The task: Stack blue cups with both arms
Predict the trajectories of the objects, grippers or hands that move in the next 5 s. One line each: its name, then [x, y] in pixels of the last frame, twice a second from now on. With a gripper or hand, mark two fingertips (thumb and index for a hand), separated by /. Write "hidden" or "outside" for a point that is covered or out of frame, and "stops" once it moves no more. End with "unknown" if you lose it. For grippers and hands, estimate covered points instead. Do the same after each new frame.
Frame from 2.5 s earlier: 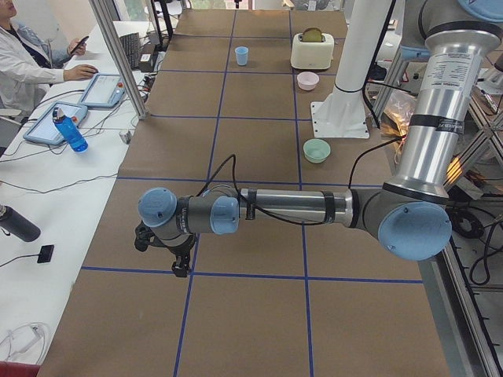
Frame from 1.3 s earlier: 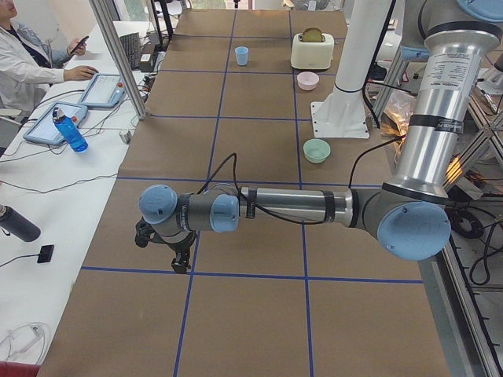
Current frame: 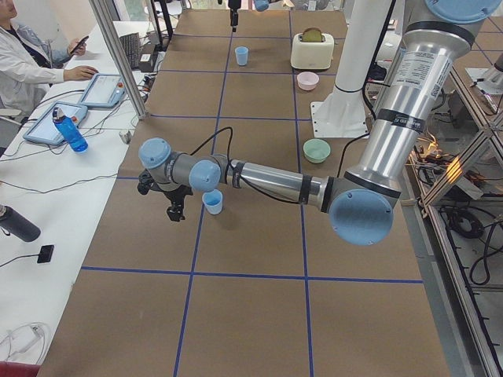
light blue cup: [213, 203] [213, 203] [213, 203] [213, 203] [213, 203] [214, 200] [215, 198] [214, 179] [207, 152] [215, 134] [223, 116]
human hand on the right: [89, 69]/[97, 71] [89, 69]/[97, 71] [89, 69]/[97, 71] [89, 68]/[97, 71] [88, 69]/[96, 71] [82, 69]/[89, 72] [77, 69]/[81, 72] [75, 68]/[79, 71] stops
robot's left gripper: [183, 218]/[191, 195] [188, 213]/[195, 191] [195, 213]/[202, 193] [205, 219]/[211, 200] [209, 218]/[215, 202] [212, 209]/[213, 209] [213, 206]/[213, 205] [212, 187]/[212, 186] [205, 156]/[205, 155] [213, 130]/[213, 130] [225, 114]/[225, 114]
robot's right gripper: [234, 32]/[232, 26] [237, 38]/[234, 33] [238, 40]/[235, 35] [238, 40]/[235, 35] [238, 41]/[235, 36] [238, 41]/[235, 36] [238, 41]/[235, 36] [239, 42]/[236, 37] [240, 45]/[237, 39] [241, 47]/[238, 42] [243, 51]/[240, 46]

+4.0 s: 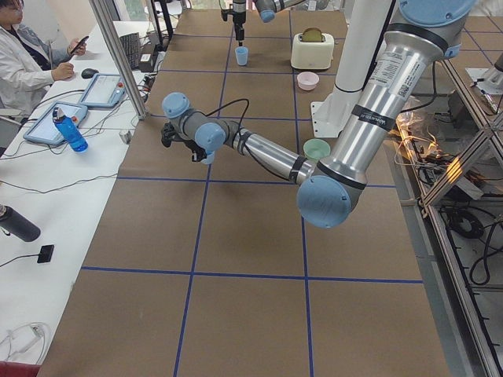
light blue cup: [206, 153] [214, 135] [223, 117] [229, 108] [232, 109] [234, 110] stops
light blue cup: [241, 56] [241, 56] [241, 56] [242, 56] [242, 55] [237, 53] [233, 51] [232, 56] [230, 61] [232, 72] [233, 84]
robot's left gripper: [205, 158]/[205, 158] [212, 132]/[212, 132] [224, 115]/[224, 115] [229, 110]/[229, 110] [232, 110]/[232, 110] [236, 111]/[235, 110] [238, 112]/[238, 112] [236, 111]/[236, 109] [225, 116]/[224, 103] [210, 140]/[212, 123] [203, 161]/[209, 143]
robot's right gripper: [240, 45]/[237, 39] [241, 47]/[238, 41] [242, 51]/[240, 46] [242, 51]/[241, 48] [241, 50]/[241, 50] [238, 48]/[238, 48] [232, 45]/[231, 45] [228, 44]/[227, 44] [230, 56]/[230, 55] [234, 69]/[234, 69] [233, 80]/[233, 80]

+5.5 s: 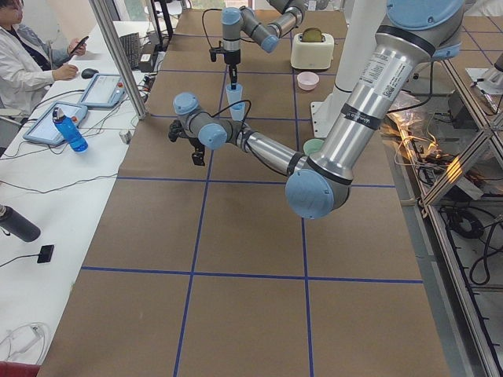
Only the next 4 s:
light blue cup: [234, 95] [235, 99] [236, 104] [236, 108] stops
human hand on the left: [80, 42]/[85, 45] [80, 42]/[85, 45] [80, 42]/[85, 45] [80, 42]/[85, 45] [80, 42]/[85, 44] [80, 41]/[84, 43] [78, 39]/[83, 41] [78, 39]/[83, 41] [53, 73]/[57, 77]
human hand on the right: [74, 68]/[78, 71] [74, 68]/[78, 71] [74, 68]/[78, 71] [74, 68]/[78, 71] [87, 59]/[94, 60] [109, 49]/[118, 49] [126, 41]/[134, 40] [111, 39]/[119, 38] [91, 40]/[97, 41]
robot's left gripper: [203, 165]/[209, 147] [203, 165]/[209, 147] [203, 165]/[209, 147] [202, 163]/[208, 146] [199, 163]/[205, 145] [188, 172]/[196, 153] [170, 193]/[182, 174] [166, 214]/[179, 193] [167, 233]/[179, 210]
robot's right gripper: [233, 89]/[233, 89] [233, 90]/[233, 89] [234, 90]/[234, 90] [235, 92]/[234, 88] [230, 84]/[229, 77] [215, 63]/[215, 56] [208, 39]/[209, 31] [217, 22]/[219, 15] [232, 14]/[233, 7]

